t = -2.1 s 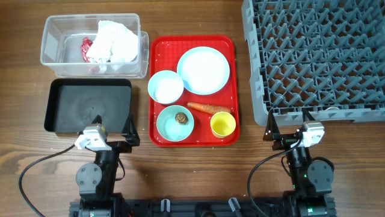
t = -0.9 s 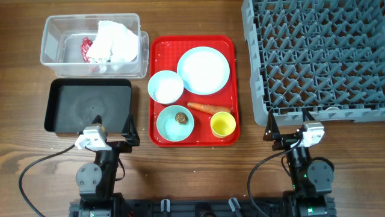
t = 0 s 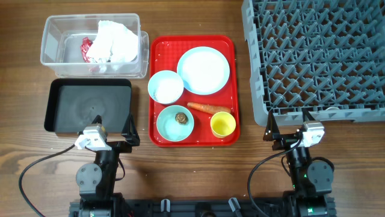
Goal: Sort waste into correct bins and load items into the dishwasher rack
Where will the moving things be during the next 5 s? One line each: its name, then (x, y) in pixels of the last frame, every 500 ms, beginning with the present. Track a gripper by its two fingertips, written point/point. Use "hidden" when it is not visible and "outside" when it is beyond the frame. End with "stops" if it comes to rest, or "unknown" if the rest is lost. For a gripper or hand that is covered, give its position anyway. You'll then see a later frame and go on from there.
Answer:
robot's left gripper: (100, 116)/(130, 114) (100, 116)/(129, 113) (94, 110)/(125, 109) (95, 101)/(129, 105) (93, 75)/(127, 77) (102, 46)/(139, 50) (144, 51)/(176, 54) (164, 66)/(188, 68) (166, 86)/(186, 85) (174, 89)/(188, 90) (176, 91)/(184, 92)
robot's right gripper: (271, 112)/(303, 109) (271, 112)/(303, 109) (278, 106)/(312, 103) (285, 105)/(321, 101) (304, 102)/(351, 95) (288, 60)/(330, 54) (271, 56)/(306, 52) (259, 65)/(290, 61) (261, 66)/(289, 62) stops

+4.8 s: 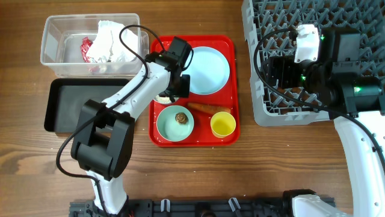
light blue bowl: (165, 87) (165, 87) (164, 91) (133, 93) (82, 95) (77, 92) (83, 88) (89, 84) (91, 86) (93, 87) (108, 72)
white rice: (167, 92) (167, 92) (165, 95) (133, 97) (82, 98) (77, 101) (84, 106) (90, 110) stops
robot's left gripper: (171, 92)/(184, 93) (179, 95)/(183, 96) (181, 94)/(181, 94) (171, 80)/(171, 80) (97, 79)/(97, 79) (87, 86)/(87, 86) (88, 82)/(88, 82) (84, 75)/(84, 75) (85, 76)/(85, 76) (85, 76)/(85, 76) (133, 66)/(133, 66)

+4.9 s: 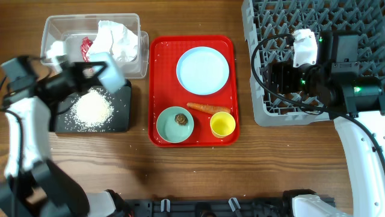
light blue bowl: (108, 72) hidden (158, 83) (160, 83) (163, 84) stops
mint green bowl: (175, 125) (175, 125) (175, 125) hidden hidden hidden hidden (159, 108) (128, 101) (98, 92) (98, 88)
brown food scrap: (181, 119) (181, 119) (181, 119) hidden hidden hidden hidden hidden hidden (100, 98) (92, 100)
robot's left gripper: (112, 64)/(112, 64) (174, 78)/(174, 78) (174, 88)/(174, 88) (161, 87)/(182, 93) (163, 113)/(184, 120) (181, 135)/(195, 144) (185, 135)/(186, 136) (183, 127)/(183, 127) (138, 92)/(138, 92) (101, 82)/(101, 82) (94, 80)/(94, 80)

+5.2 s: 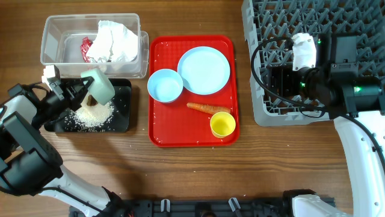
mint green bowl: (99, 86) (135, 80) (162, 109) (170, 119) stops
robot's left gripper: (93, 79)/(93, 79) (143, 79)/(143, 79) (184, 115)/(184, 115) (182, 127)/(192, 131) (186, 108)/(203, 115) (179, 78)/(206, 88) (179, 65)/(204, 80) (175, 68)/(200, 75) (152, 71)/(177, 70) (144, 72)/(173, 68) (144, 71)/(172, 68)
robot's right gripper: (262, 77)/(290, 72) (262, 76)/(290, 72) (262, 77)/(290, 72) (262, 77)/(290, 72) (261, 77)/(290, 72) (260, 76)/(289, 73) (259, 75)/(288, 73) (260, 73)/(288, 72) (243, 75)/(269, 77) (223, 97)/(246, 96) (227, 108)/(244, 108)

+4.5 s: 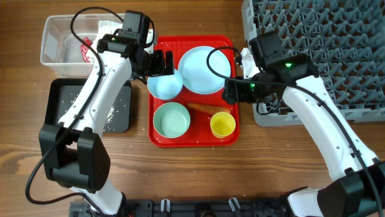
yellow cup: (223, 124) (223, 124) (223, 124) (223, 124) (223, 124) (222, 125) (217, 120) (209, 89) (201, 58) (202, 50) (202, 50)
robot's left gripper: (144, 72)/(173, 68) (144, 71)/(172, 68) (144, 71)/(172, 68) (148, 75)/(176, 73) (196, 106)/(217, 118) (199, 117)/(219, 130) (209, 121)/(209, 122) (209, 101)/(209, 101) (188, 53)/(188, 53) (193, 51)/(193, 51) (193, 51)/(193, 51)
robot's right gripper: (223, 97)/(246, 96) (227, 108)/(244, 108) (225, 116)/(236, 116) (222, 105)/(240, 106) (257, 69)/(279, 75) (257, 73)/(279, 79) (257, 73)/(279, 79) (252, 75)/(274, 79) (225, 57)/(237, 47) (212, 65)/(214, 47) (209, 61)/(210, 49)

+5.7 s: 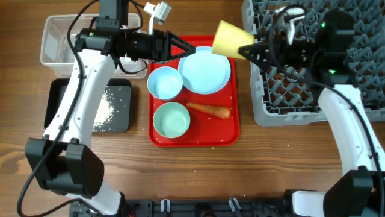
yellow cup: (233, 40) (262, 60) (291, 80) (283, 98) (275, 101) (275, 101) (275, 101) hidden (275, 101) stops
robot's left gripper: (190, 51)/(194, 50) (172, 53)/(184, 51) (158, 54)/(174, 52) (151, 57)/(168, 55) (150, 57)/(168, 55) (145, 58)/(171, 55) (143, 58)/(170, 58) (143, 58)/(170, 58) (169, 69)/(195, 77) (209, 101)/(223, 121) (209, 104)/(219, 122)
robot's right gripper: (240, 51)/(241, 42) (262, 58)/(273, 65) (298, 79)/(319, 87) (275, 94)/(295, 98) (267, 86)/(297, 94) (235, 62)/(268, 62) (211, 88)/(240, 82) (203, 105)/(228, 95) (231, 67)/(260, 65) (270, 66)/(301, 71) (270, 68)/(301, 73)

